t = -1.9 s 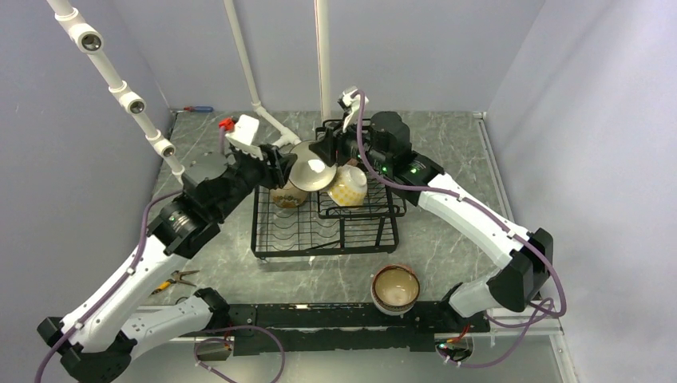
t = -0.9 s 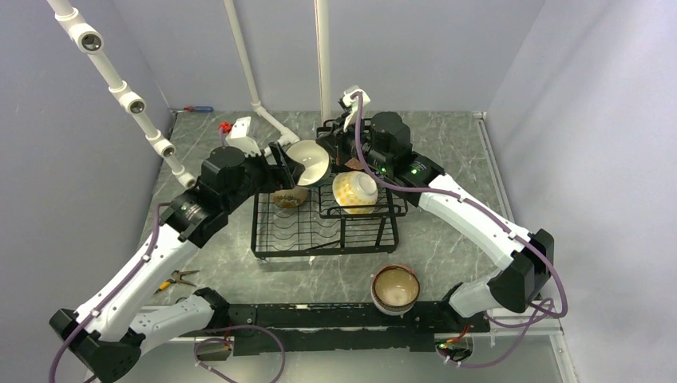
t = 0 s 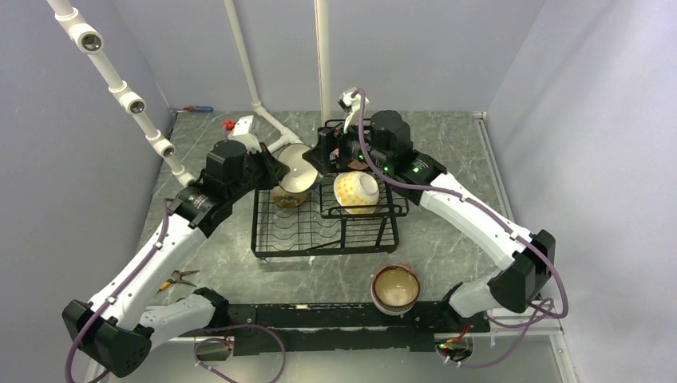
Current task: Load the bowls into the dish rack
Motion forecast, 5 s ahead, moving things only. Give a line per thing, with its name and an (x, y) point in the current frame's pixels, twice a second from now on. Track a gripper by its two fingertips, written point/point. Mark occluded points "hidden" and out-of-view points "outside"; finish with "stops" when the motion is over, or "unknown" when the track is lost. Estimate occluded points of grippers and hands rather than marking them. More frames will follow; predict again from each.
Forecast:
teal bowl with white inside: (298, 168) (298, 156) (303, 148) (317, 149) (331, 149) (325, 154) (308, 159) (286, 162) (264, 166) (300, 204) (321, 224)
small tan bowl: (289, 190) (289, 190) (289, 190) (289, 190) (289, 190) (289, 190) (293, 190) (302, 189) (310, 188) (319, 188) (323, 188)
robot's left gripper: (286, 167)/(287, 167) (282, 147)/(283, 147) (283, 133)/(291, 136) (285, 127)/(309, 135) (310, 151)/(327, 157) (320, 158)/(330, 162) (299, 160)/(314, 166) (272, 183)/(287, 198) (285, 193)/(285, 193) (273, 168)/(284, 178) (288, 197)/(295, 221)
robot's right gripper: (304, 155)/(327, 139) (295, 144)/(305, 138) (302, 135)/(311, 129) (329, 139)/(334, 137) (331, 133)/(336, 129) (324, 137)/(328, 133) (313, 143)/(333, 124) (320, 144)/(344, 124) (327, 147)/(352, 127) stops

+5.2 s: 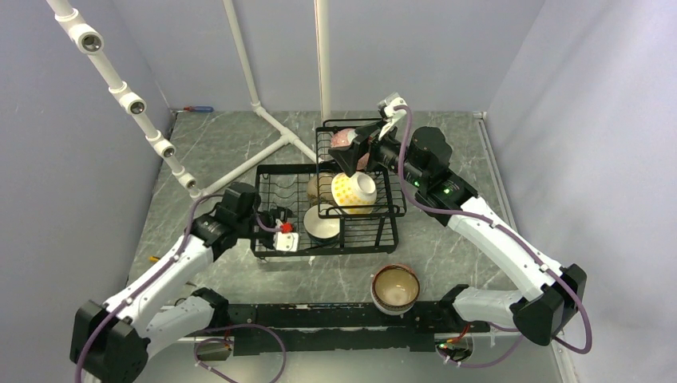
teal bowl with white inside: (322, 224) (322, 224) (316, 220) (304, 212) (296, 206) (305, 207) (298, 194) (290, 192) (288, 195) (286, 198) (283, 198)
robot's left gripper: (297, 217)/(294, 237) (314, 232)/(306, 246) (311, 239)/(311, 239) (304, 231)/(304, 231) (299, 220)/(299, 220) (313, 212)/(313, 213) (304, 203)/(304, 203) (293, 198)/(293, 198) (291, 205)/(291, 205) stops
robot's right gripper: (330, 149)/(355, 130) (330, 151)/(355, 132) (331, 151)/(356, 133) (328, 158)/(351, 138) (320, 173)/(336, 147) (318, 177)/(333, 151) (319, 187)/(330, 158) (317, 209)/(312, 170) (307, 214)/(295, 181) (299, 213)/(285, 184) (294, 207)/(282, 186)

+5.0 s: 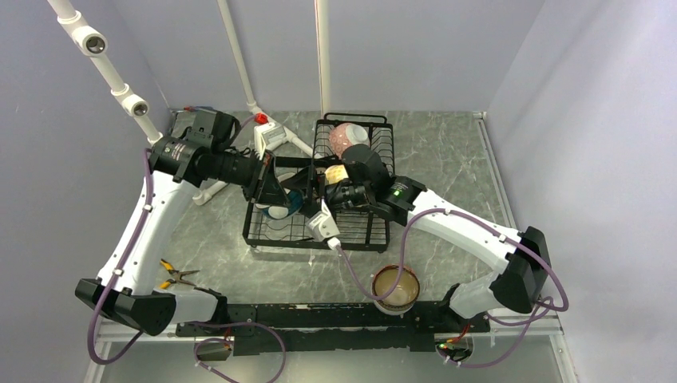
teal bowl with white inside: (282, 198) (286, 194) (288, 195) (288, 187) (287, 180) (286, 180) (286, 180) (287, 181) (286, 194) (294, 202) (304, 204)
robot's left gripper: (291, 203)/(291, 203) (294, 186)/(295, 190) (276, 170)/(289, 204) (269, 170)/(281, 209) (279, 169)/(289, 204) (283, 167)/(292, 199) (285, 169)/(292, 196) (285, 171)/(293, 197) (278, 184)/(289, 205) (288, 201)/(301, 211) (299, 207)/(311, 212)
robot's right gripper: (294, 207)/(282, 186) (298, 202)/(288, 180) (300, 207)/(292, 182) (298, 201)/(295, 173) (297, 193)/(297, 165) (295, 192)/(294, 164) (296, 194)/(294, 165) (295, 196)/(294, 161) (293, 196)/(292, 157) (298, 192)/(300, 152) (302, 194)/(304, 153)

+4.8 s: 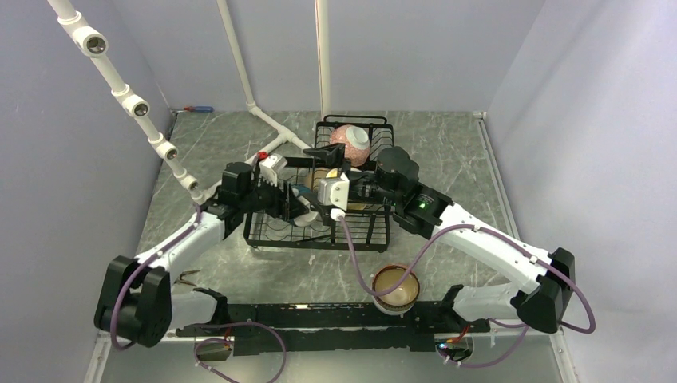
teal bowl with white inside: (301, 204) (302, 201) (289, 193) (286, 185) (288, 177) (285, 176) (282, 174) (283, 173) (287, 177) stops
robot's left gripper: (295, 203)/(308, 210) (300, 199)/(312, 204) (283, 192)/(296, 193) (279, 184)/(291, 182) (281, 175)/(293, 174) (282, 175)/(294, 173) (272, 173)/(289, 172) (265, 177)/(286, 175) (273, 176)/(288, 175) (279, 178)/(290, 176) (285, 176)/(300, 181)

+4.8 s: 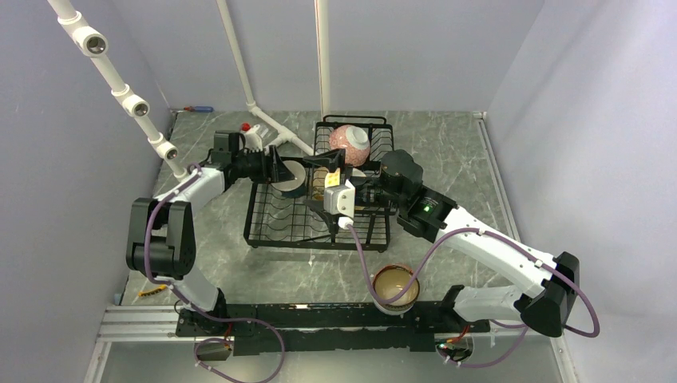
teal bowl with white inside: (290, 179) (293, 181) (295, 184) (295, 181) (303, 189) (314, 204) (326, 219) (337, 221) (346, 222) stops
robot's left gripper: (280, 178)/(294, 177) (291, 174)/(304, 190) (298, 190)/(299, 192) (303, 191)/(303, 191) (308, 183)/(308, 183) (315, 200)/(315, 200) (328, 213)/(328, 213) (320, 211)/(321, 211) (312, 204)/(318, 210) (308, 208)/(312, 232) (323, 209)/(321, 233)

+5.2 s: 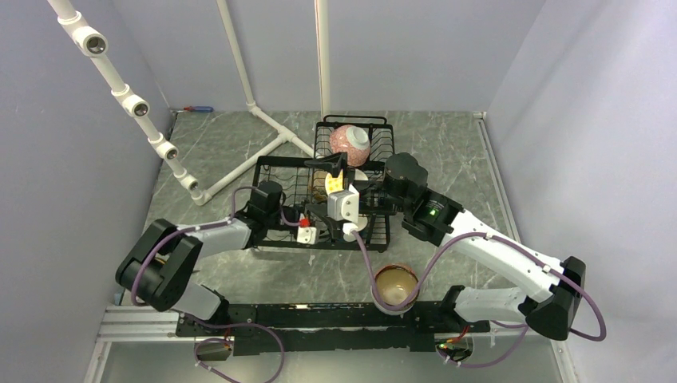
teal bowl with white inside: (351, 222) (352, 222) (355, 223) (356, 225) (354, 225) (354, 225) (354, 225) (354, 225) (353, 225) (346, 222) (313, 216)
yellow dotted bowl: (347, 187) (347, 187) (347, 187) (347, 187) (347, 187) (347, 187) (347, 187) (347, 187) (347, 187) (346, 189) (358, 195)
robot's left gripper: (328, 210)/(324, 231) (334, 212)/(329, 227) (339, 225)/(338, 227) (322, 224)/(321, 230) (294, 193)/(310, 219) (285, 195)/(311, 204) (293, 225)/(309, 217) (322, 221)/(332, 210) (337, 232)/(345, 225) (337, 230)/(338, 230) (299, 225)/(299, 225)
robot's right gripper: (305, 206)/(304, 165) (305, 206)/(304, 166) (305, 206)/(304, 166) (306, 203)/(308, 161) (390, 119)/(427, 110) (417, 175)/(442, 186) (384, 204)/(398, 213) (373, 217)/(384, 227) (365, 224)/(372, 230) (357, 215)/(370, 221) (374, 217)/(394, 226)

